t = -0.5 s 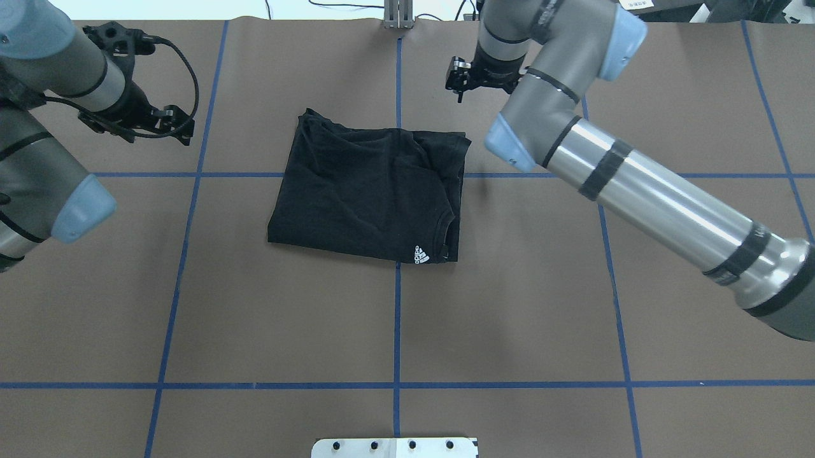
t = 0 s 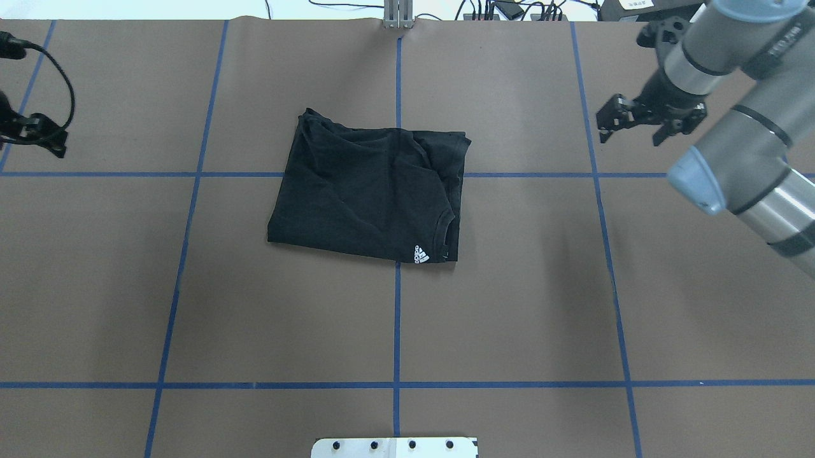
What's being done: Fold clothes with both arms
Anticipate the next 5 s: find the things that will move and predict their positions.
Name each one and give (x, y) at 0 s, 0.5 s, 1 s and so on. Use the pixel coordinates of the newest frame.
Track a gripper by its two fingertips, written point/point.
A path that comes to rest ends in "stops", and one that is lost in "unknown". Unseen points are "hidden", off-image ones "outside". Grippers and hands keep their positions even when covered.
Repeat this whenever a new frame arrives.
robot's left gripper: (3, 146)/(60, 154) outside outside outside outside outside outside outside outside stops
robot's right gripper: (602, 140)/(651, 143) (746, 195)/(797, 189) outside outside outside outside outside stops

